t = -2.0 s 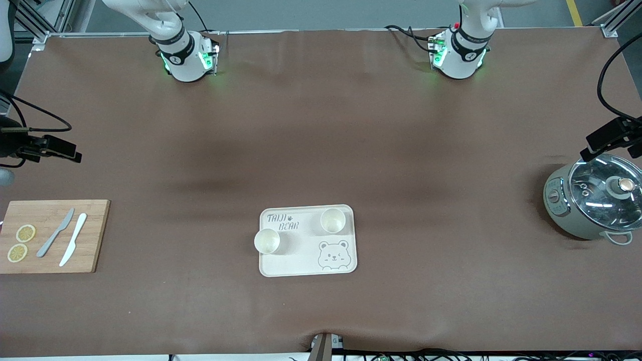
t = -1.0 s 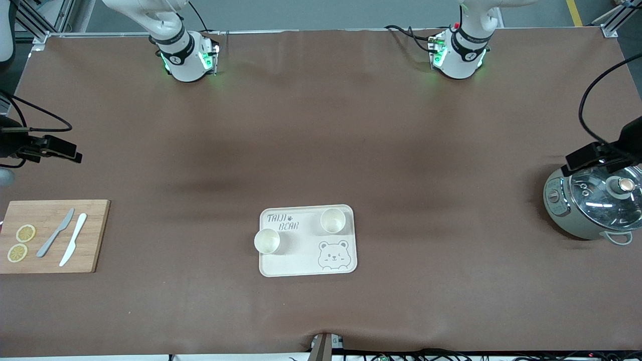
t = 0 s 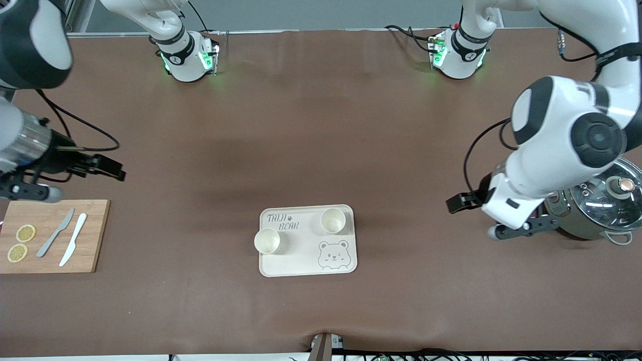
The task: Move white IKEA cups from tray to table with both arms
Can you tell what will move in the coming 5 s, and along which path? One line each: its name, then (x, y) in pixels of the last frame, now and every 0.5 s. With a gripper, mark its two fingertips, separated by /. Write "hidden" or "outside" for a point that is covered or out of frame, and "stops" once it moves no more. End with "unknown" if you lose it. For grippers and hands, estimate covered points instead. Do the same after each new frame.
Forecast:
white cup: (267, 241) (267, 241) (267, 241) (267, 241) (267, 241) (267, 241) (267, 241) (268, 243) (251, 242) (222, 239) (191, 239)
white cup: (333, 220) (333, 220) (333, 220) (333, 220) (333, 220) (333, 220) (333, 224) (352, 234) (382, 243) (419, 252) (453, 259)
robot's left gripper: (451, 210)/(486, 203) (394, 219)/(424, 208) (356, 227)/(383, 214) (333, 223)/(359, 212) (330, 224)/(356, 215) (335, 223)/(347, 218) (341, 223)/(342, 223) (353, 230)/(354, 230) (391, 241)/(392, 240) (428, 250)/(429, 250) (464, 254)/(465, 253)
robot's right gripper: (89, 174)/(124, 178) (155, 200)/(187, 207) (187, 218)/(217, 225) (214, 238)/(242, 244) (239, 241)/(266, 245) (242, 242)/(270, 244) (251, 243)/(277, 244) (259, 248)/(265, 248) (262, 249)/(263, 249) (244, 241)/(245, 241) (172, 240)/(173, 240)

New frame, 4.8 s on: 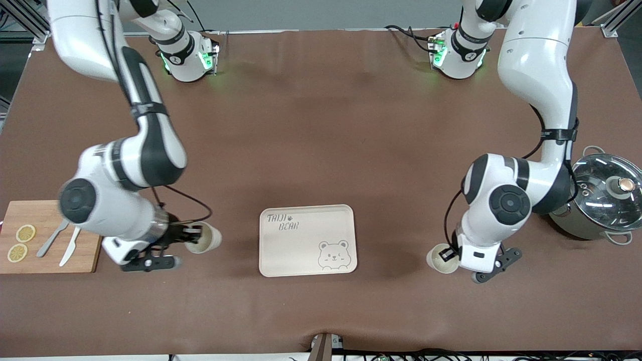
white cup: (204, 238) (168, 242) (138, 246) (139, 255) (145, 258) stops
white cup: (442, 258) (473, 261) (497, 264) stops
robot's left gripper: (452, 253)/(453, 253) (494, 257)/(495, 256) (508, 261)/(508, 260) (503, 261)/(503, 260) (496, 264)/(511, 257) (503, 271)/(530, 259) (510, 260)/(540, 248) (517, 230)/(552, 223) (547, 190)/(585, 185) (559, 157)/(600, 153) (570, 136)/(614, 132)
robot's right gripper: (194, 240)/(195, 240) (141, 243)/(142, 243) (131, 253)/(132, 252) (131, 261)/(132, 260) (138, 263)/(138, 263) (140, 265)/(141, 264) (139, 266)/(144, 265) (127, 270)/(151, 262) (121, 268)/(148, 258) (102, 252)/(132, 243) (49, 189)/(87, 182)

